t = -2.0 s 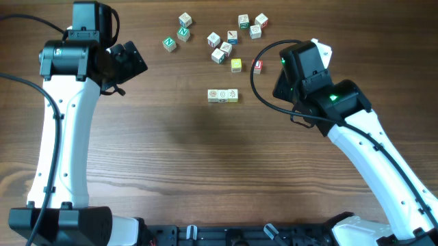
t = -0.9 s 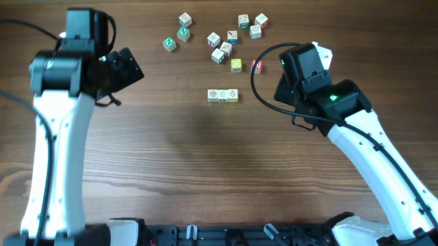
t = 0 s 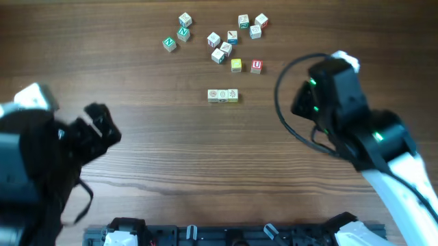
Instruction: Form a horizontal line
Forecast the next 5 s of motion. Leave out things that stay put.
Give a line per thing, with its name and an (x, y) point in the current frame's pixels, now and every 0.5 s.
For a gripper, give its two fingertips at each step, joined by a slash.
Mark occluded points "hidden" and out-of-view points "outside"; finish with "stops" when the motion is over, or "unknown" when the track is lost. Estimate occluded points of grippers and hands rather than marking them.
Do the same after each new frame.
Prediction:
robot's left gripper: (60, 134)/(104, 110) (66, 169)/(107, 145) (61, 204)/(100, 178) (68, 204)/(107, 178) stops
robot's right gripper: (309, 90)/(309, 90) (353, 118)/(353, 118) (373, 144)/(374, 144) (387, 169)/(388, 169) (389, 174)/(389, 174) (379, 174)/(396, 181) (383, 165)/(410, 188) (370, 122)/(401, 139) (391, 107)/(428, 120) (361, 113)/(398, 121) (339, 120)/(372, 129)

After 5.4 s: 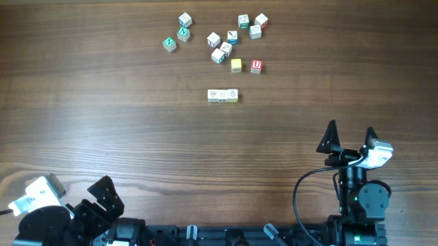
robot's left gripper: (70, 206)/(108, 179) (70, 206)/(108, 179) (70, 206)/(108, 179) (69, 177)/(106, 155) (108, 143)/(146, 138) (122, 133)/(156, 131) (120, 130)/(156, 129) stops

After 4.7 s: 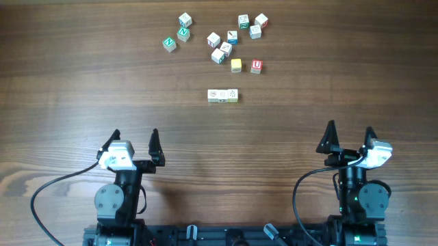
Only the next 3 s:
robot's left gripper: (118, 132)/(154, 131) (118, 132)/(154, 131) (118, 132)/(154, 131) (118, 132)/(154, 131) (118, 132)/(154, 131) (114, 132)/(150, 130) (108, 134)/(144, 129)
robot's right gripper: (332, 121)/(368, 127) (332, 121)/(369, 127) (325, 124)/(365, 125) (321, 128)/(359, 128) (324, 125)/(363, 126) (317, 125)/(356, 123) (317, 125)/(356, 123)

